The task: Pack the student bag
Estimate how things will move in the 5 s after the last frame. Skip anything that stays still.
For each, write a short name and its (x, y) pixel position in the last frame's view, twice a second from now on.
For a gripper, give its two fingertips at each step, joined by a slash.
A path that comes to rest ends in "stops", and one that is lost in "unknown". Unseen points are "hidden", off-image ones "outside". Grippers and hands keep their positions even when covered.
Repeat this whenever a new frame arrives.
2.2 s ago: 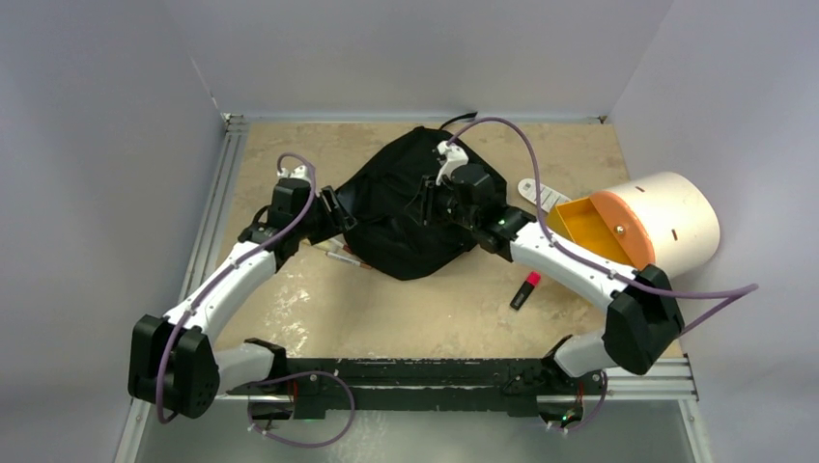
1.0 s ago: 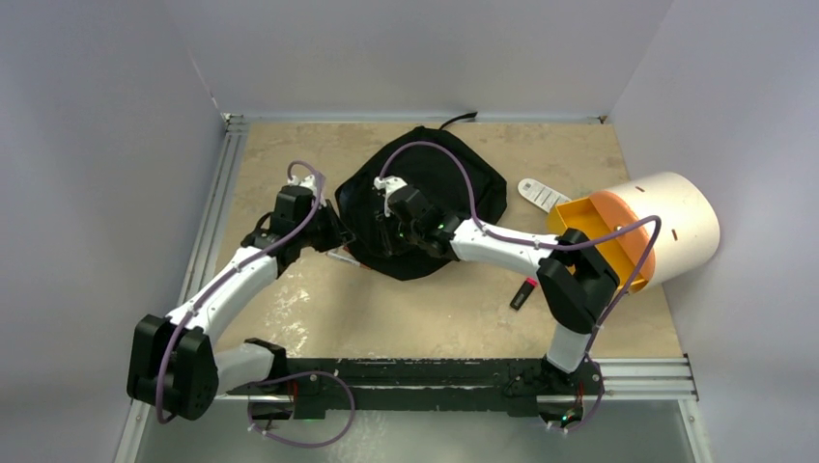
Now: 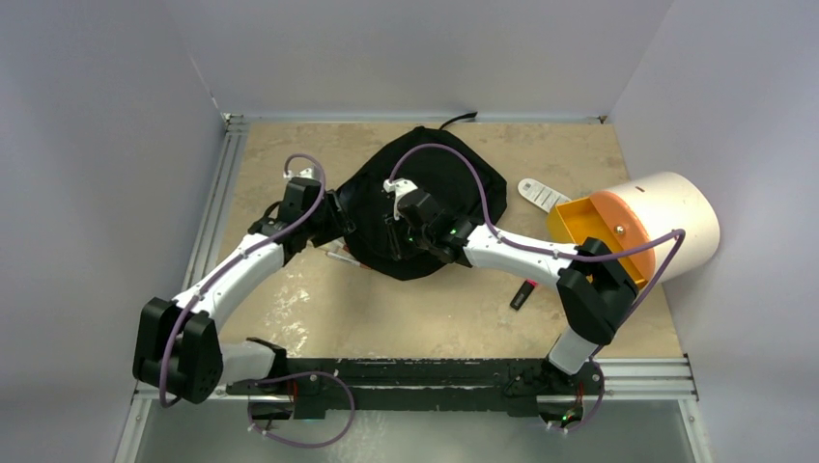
robot's right gripper: (386, 249)/(394, 245) (386, 249)/(394, 245) (387, 244)/(399, 239) (368, 237)/(388, 225) (374, 239)/(380, 235) (390, 219)/(391, 219) (396, 213)/(397, 213) stops

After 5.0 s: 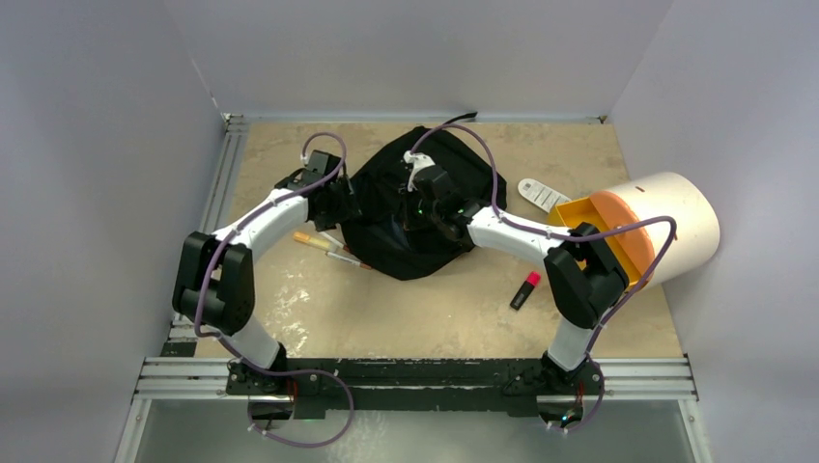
black backpack: (420, 203) (420, 203) (421, 202) (424, 207) (427, 212) stops
robot's left gripper: (337, 225)/(358, 217) (347, 225)/(351, 223) (353, 226)/(354, 225) (360, 237)/(361, 237) (361, 260)/(369, 258) (339, 217)/(357, 212) (362, 210)/(379, 209) (415, 261)/(428, 266) (407, 303)/(419, 306) (401, 301)/(413, 301) (394, 300)/(408, 301)
robot's right gripper: (396, 217)/(397, 217) (394, 220)/(396, 219) (371, 249)/(382, 240) (395, 208)/(413, 202) (400, 218)/(418, 215) (399, 221)/(417, 220) (445, 209)/(465, 215) (469, 236)/(486, 245) (476, 235)/(490, 246) (468, 242)/(483, 251) (457, 251)/(473, 257)

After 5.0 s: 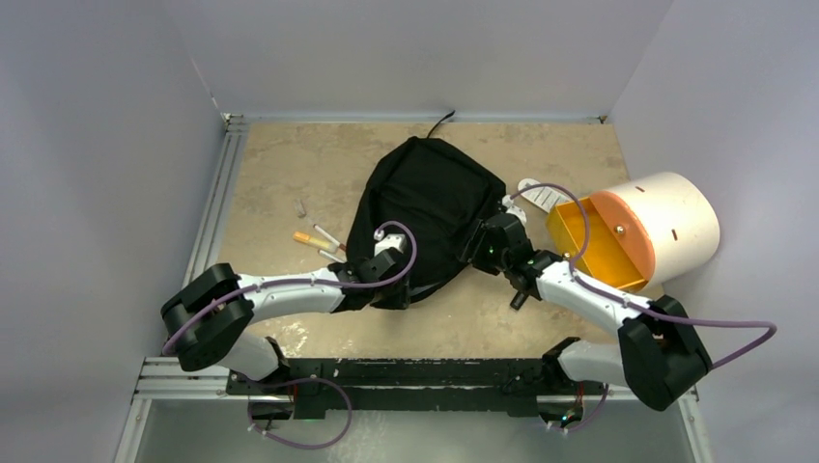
robot's left gripper: (395, 299)/(409, 301) (404, 292)/(419, 294) (405, 293)/(419, 294) (420, 275)/(435, 277) (439, 282)/(448, 284) (437, 284)/(449, 288) (425, 274)/(440, 278) (430, 273)/(444, 278) (450, 272)/(451, 272) (453, 277)/(454, 277) (455, 278)/(459, 279)
robot's right gripper: (457, 252)/(472, 258) (466, 260)/(467, 260) (468, 263)/(468, 263) (467, 267)/(467, 267) stops

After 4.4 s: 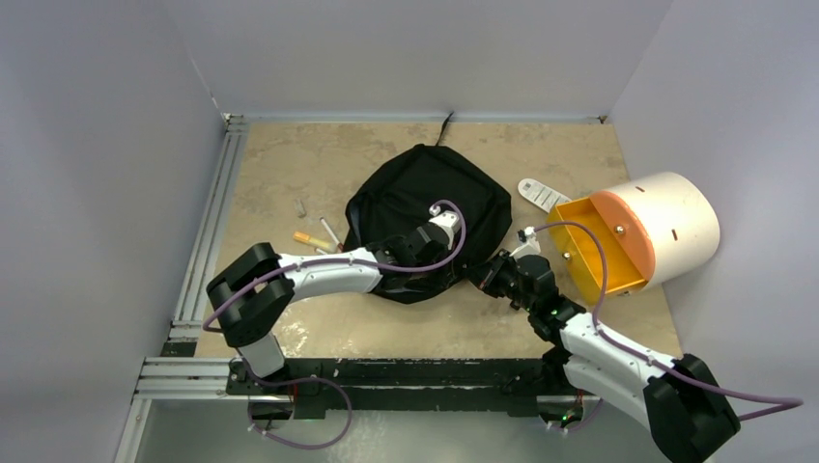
robot's left gripper: (452, 276)/(453, 277) (455, 279)/(457, 279) (455, 277)/(462, 281) (464, 280)/(466, 280) (460, 270)/(461, 270) (455, 269)/(456, 270) (453, 291)/(454, 292) (451, 298)/(452, 299) (450, 294)/(451, 295) (460, 279)/(467, 282) (456, 284)/(465, 287)

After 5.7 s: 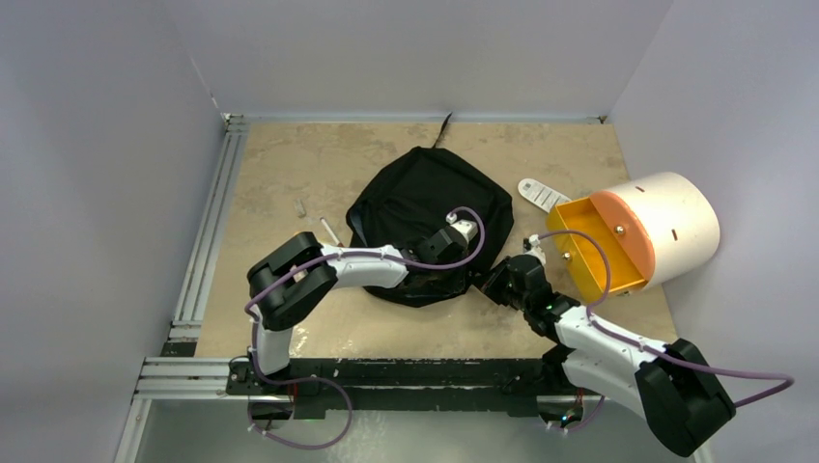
robot's left gripper: (462, 286)/(463, 286) (459, 274)/(461, 275) (451, 282)/(452, 283) (450, 284)/(451, 285) (449, 286)/(451, 287) (427, 294)/(429, 295) (387, 288)/(389, 288) (366, 266)/(368, 266) (390, 262)/(391, 262) (391, 265)/(393, 265) (385, 267)/(386, 267)
robot's right gripper: (472, 280)/(472, 280) (473, 280)/(473, 280) (472, 278)/(474, 280) (467, 263)/(482, 276) (471, 260)/(473, 262) (478, 253)/(479, 254) (481, 252)/(481, 253) (477, 250)/(478, 251) (462, 231)/(478, 237) (408, 251)/(425, 238) (404, 270)/(405, 243)

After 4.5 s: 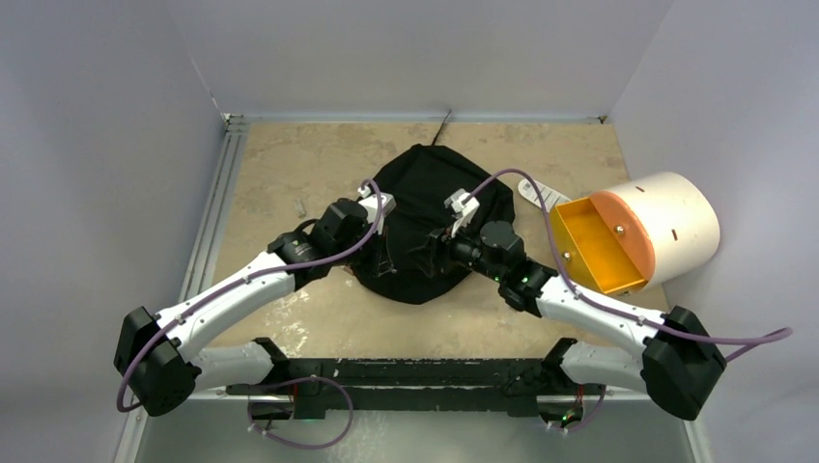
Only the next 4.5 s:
robot's left gripper: (391, 265)/(392, 265) (385, 267)/(386, 267) (385, 267)/(386, 267) (378, 270)/(379, 270) (353, 264)/(354, 264) (340, 224)/(342, 224) (352, 207)/(354, 207) (349, 210)/(350, 210) (375, 232)/(376, 233) (376, 236)/(377, 236)
robot's right gripper: (407, 252)/(424, 237) (405, 272)/(405, 244) (402, 283)/(398, 267) (403, 269)/(403, 269) (408, 272)/(408, 272) (414, 270)/(414, 270) (418, 269)/(418, 263) (389, 261)/(394, 245) (370, 264)/(383, 244) (378, 259)/(391, 239)

